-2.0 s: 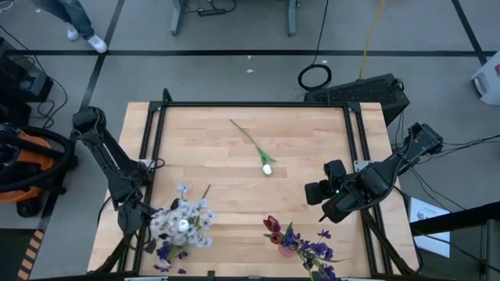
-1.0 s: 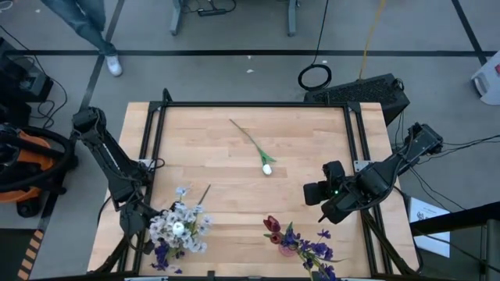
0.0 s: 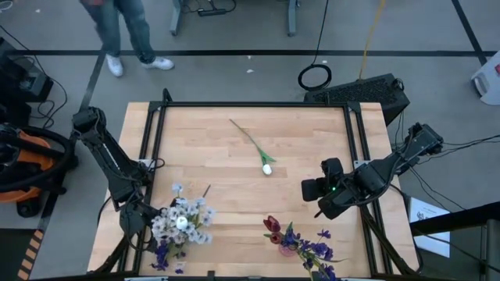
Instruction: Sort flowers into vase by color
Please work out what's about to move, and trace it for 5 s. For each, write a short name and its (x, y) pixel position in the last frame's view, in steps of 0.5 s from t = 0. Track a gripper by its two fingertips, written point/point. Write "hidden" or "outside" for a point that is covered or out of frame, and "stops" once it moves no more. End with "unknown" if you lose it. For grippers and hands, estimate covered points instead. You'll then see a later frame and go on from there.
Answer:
purple flower stem: (174, 241) (174, 241) (174, 241) (174, 241) (174, 241) (174, 241) (174, 241) (173, 228) (181, 205) (196, 176) (216, 170)
robot's left gripper: (189, 234)/(187, 238) (188, 231)/(182, 241) (179, 218)/(173, 228) (174, 219)/(167, 227) (176, 223)/(171, 232) (176, 224)/(176, 233) (178, 227)/(179, 234) (174, 221)/(175, 221) (179, 193)/(179, 193) (187, 166)/(187, 166) (222, 161)/(222, 161)

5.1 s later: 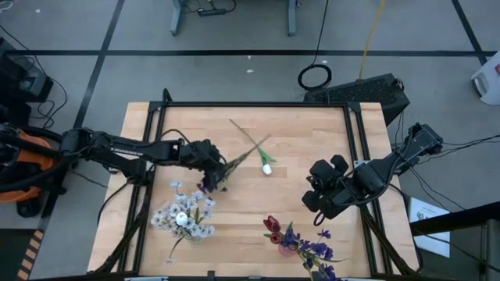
purple flower stem: (222, 173) (238, 185) (238, 185) (237, 185) (237, 185) (237, 184) (238, 184) (250, 154) (285, 144) (303, 152) (305, 163)
robot's left gripper: (225, 166)/(225, 166) (240, 170)/(239, 176) (231, 163)/(230, 172) (216, 162)/(217, 171) stops
robot's right gripper: (307, 178)/(307, 178) (307, 176)/(307, 176) (300, 166)/(300, 166) (261, 172)/(261, 172) (258, 181)/(259, 179) (258, 187)/(259, 181) (262, 185)/(262, 184) (271, 170)/(271, 170) (293, 165)/(293, 165) (302, 180)/(302, 180) (294, 198)/(294, 197)

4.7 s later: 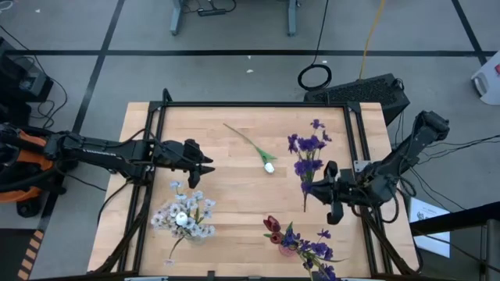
purple flower stem: (308, 155) (303, 167) (298, 178) (294, 190) (291, 196) (287, 206) (298, 187) (304, 180) (308, 188) (311, 199) (309, 209)
robot's left gripper: (213, 161)/(215, 169) (215, 160)/(216, 168) (215, 160)/(216, 168) (215, 160)/(216, 168) (215, 160)/(216, 168) (215, 160)/(216, 168) (215, 160)/(216, 168) (215, 159)/(216, 167) (222, 170)/(224, 178) (223, 180)/(224, 189) (223, 180)/(224, 189)
robot's right gripper: (303, 185)/(303, 185) (292, 203)/(292, 203) (294, 212)/(294, 212) (290, 217)/(290, 217) (289, 218)/(289, 218) (289, 222)/(289, 222) (293, 205)/(293, 205) (300, 196)/(300, 196) (313, 200)/(313, 200) (306, 216)/(306, 216) (298, 226)/(298, 226)

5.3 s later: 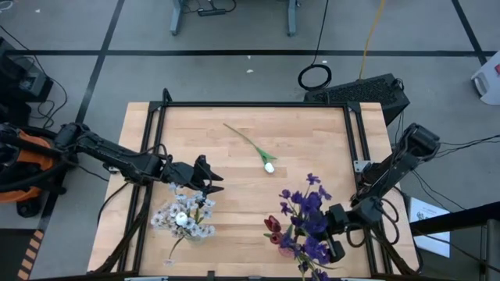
purple flower stem: (307, 214) (302, 222) (298, 230) (295, 225) (308, 218) (314, 225) (313, 226) (310, 219) (310, 215) (310, 211) (309, 210)
robot's right gripper: (295, 231)/(295, 231) (292, 235)/(292, 235) (289, 237)/(289, 237) (289, 239)/(289, 236) (295, 237)/(294, 234) (295, 238)/(295, 238) (295, 236)/(295, 236) (292, 230)/(292, 228) (293, 232)/(292, 225) (303, 229)/(301, 219) (315, 198)/(316, 194)

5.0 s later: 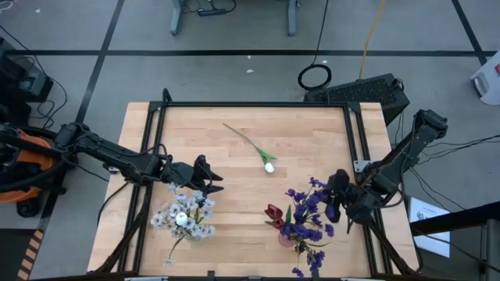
white tulip with green stem: (257, 151) (257, 151) (257, 151) (257, 151) (257, 151) (254, 152) (247, 152) (215, 139) (175, 125) (154, 161) (137, 209)
robot's left gripper: (223, 180)/(224, 189) (222, 162)/(225, 170) (233, 143)/(233, 151) (249, 141)/(246, 147) (252, 140)/(248, 146) (240, 148)/(239, 148) (233, 154)/(233, 154) (217, 152)/(217, 152) (180, 138)/(180, 138) (161, 163)/(161, 163) (155, 222)/(155, 222)
robot's right gripper: (315, 198)/(316, 194) (316, 189)/(316, 189) (315, 188)/(315, 188) (309, 190)/(309, 190) (308, 191)/(308, 191) (307, 189)/(307, 189) (307, 188)/(307, 188) (304, 191)/(304, 191) (302, 192)/(302, 192) (301, 194)/(301, 194) (296, 198)/(296, 198)

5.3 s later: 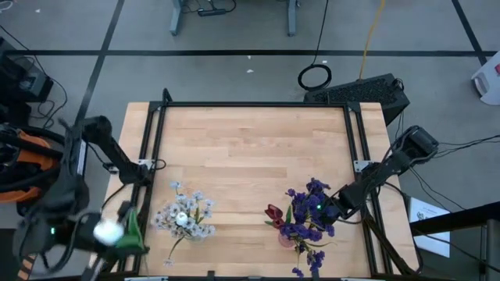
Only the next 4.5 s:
white tulip with green stem: (127, 237) (156, 251) (182, 260) (184, 273) hidden (178, 271) (189, 267) (192, 256) (185, 245) (180, 236)
robot's left gripper: (150, 249)/(150, 249) (186, 248)/(186, 248) (187, 252)/(187, 252) (196, 260)/(196, 261) outside (177, 267)/(177, 268) (196, 248)/(196, 249) (197, 238)/(197, 238) (193, 234)/(193, 234) (191, 232)/(191, 233)
robot's right gripper: (292, 202)/(292, 202) (289, 209)/(289, 209) (287, 211)/(287, 211) (287, 211)/(287, 211) (285, 208)/(285, 208) (285, 206)/(285, 206) stops

